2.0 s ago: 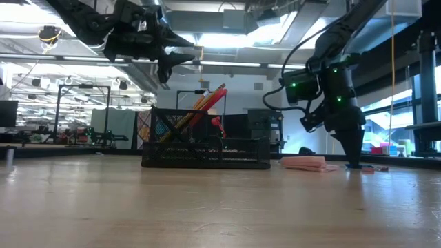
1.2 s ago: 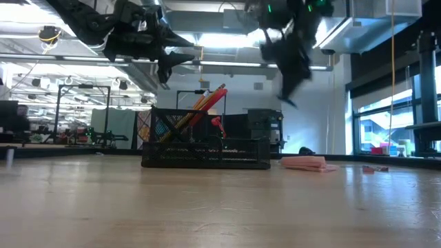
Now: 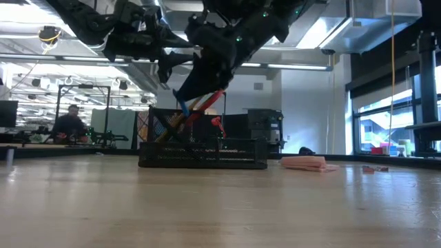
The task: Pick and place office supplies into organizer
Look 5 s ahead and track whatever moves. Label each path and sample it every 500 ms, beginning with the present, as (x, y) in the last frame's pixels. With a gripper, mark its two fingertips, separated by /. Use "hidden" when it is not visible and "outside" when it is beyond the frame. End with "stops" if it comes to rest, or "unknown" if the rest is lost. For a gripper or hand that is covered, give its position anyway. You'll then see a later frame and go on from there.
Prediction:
blue plastic clip: (181, 103) (181, 103) (184, 114) (185, 114) (185, 117) (186, 122) (186, 122) hidden hidden hidden hidden
robot's right gripper: (178, 101)/(180, 103) (178, 102)/(180, 103) (180, 108)/(181, 108) (181, 104)/(183, 102) (182, 116)/(183, 114) (182, 117)/(184, 115) (182, 117)/(184, 115) (182, 117)/(184, 115) (182, 118)/(186, 114) (234, 85)/(238, 88) (282, 98)/(285, 101)

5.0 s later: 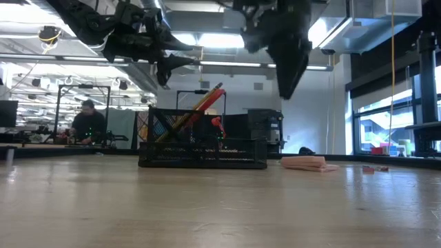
pink sticky note pad: (308, 163) (308, 163) (308, 164) (309, 164) (308, 152) (285, 124) (252, 114) (242, 134) (237, 146) (234, 155) (234, 157)
robot's right gripper: (282, 98)/(285, 101) (302, 153)/(308, 151) (305, 164)/(311, 162) (306, 170)/(308, 169) (320, 164)/(320, 164) (271, 106)/(271, 106) (250, 102)/(250, 102) (244, 126)/(244, 126) (236, 131)/(236, 131) (237, 131)/(236, 130) (252, 129)/(250, 128)

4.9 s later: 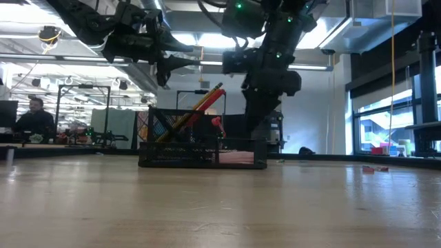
small dark clip: (365, 167) (365, 167) (365, 167) (365, 167) (365, 167) (365, 167) (365, 167) (365, 167) (365, 167) (346, 153) (301, 118)
robot's left gripper: (193, 61)/(193, 50) (193, 61)/(192, 50) (192, 65)/(191, 54) (192, 66)/(191, 56) (192, 66)/(191, 56) (190, 71)/(189, 62) stops
robot's right gripper: (246, 132)/(244, 131) (271, 95)/(270, 97) (303, 75)/(304, 78) (347, 124)/(356, 128) (356, 131)/(356, 133) (354, 135)/(348, 135) (367, 160)/(356, 159) (372, 173)/(360, 171) (370, 174)/(364, 173) (368, 173)/(365, 173) (328, 142)/(327, 142)

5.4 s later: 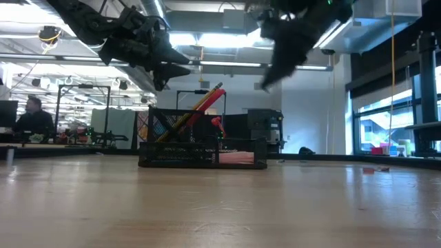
small dark clip: (265, 90) (213, 54) (183, 84) hidden hidden hidden hidden hidden hidden hidden hidden
robot's left gripper: (190, 72)/(189, 62) (190, 72)/(189, 62) (189, 73)/(188, 64) (188, 75)/(187, 65) (188, 77)/(188, 68) (188, 77)/(188, 68) (188, 77)/(188, 68) (187, 79)/(187, 69) (187, 79)/(187, 69) (186, 82)/(185, 72) (186, 82)/(185, 73)
robot's right gripper: (261, 86)/(261, 88) (212, 51)/(212, 53) (181, 78)/(181, 79) (182, 116)/(183, 115) (185, 119)/(187, 117) (185, 119)/(187, 117) (185, 118)/(188, 116) (246, 91)/(247, 95) (349, 111)/(344, 113) (383, 144)/(366, 144) (387, 161)/(360, 158)

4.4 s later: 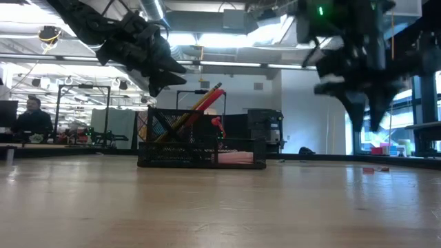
pink binder clip: (368, 169) (368, 169) (368, 169) (368, 169) (368, 169) (369, 169) (370, 169) (323, 162) (307, 160) stops
robot's right gripper: (373, 132)/(359, 133) (389, 161)/(363, 159) (376, 161)/(347, 157) (384, 176)/(354, 171) (384, 176)/(363, 174) (379, 176)/(367, 175) (372, 175)/(366, 174) (372, 175)/(365, 174) (349, 160)/(348, 160) (387, 159)/(372, 158) (388, 141)/(367, 141)

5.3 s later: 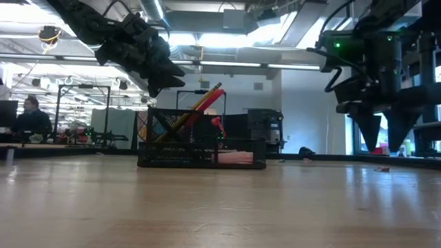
red binder clip: (382, 169) (382, 169) (382, 169) (382, 169) (383, 169) (384, 169) (385, 169) (385, 169) (378, 165) (360, 157) (343, 148)
robot's right gripper: (393, 153)/(372, 151) (388, 165)/(367, 161) (391, 175)/(369, 169) (392, 174)/(369, 169) (392, 173)/(370, 170) (397, 174)/(375, 171) (398, 174)/(376, 171) (392, 173)/(372, 170) (388, 173)/(373, 170) (382, 172)/(376, 171) (342, 151)/(339, 150)

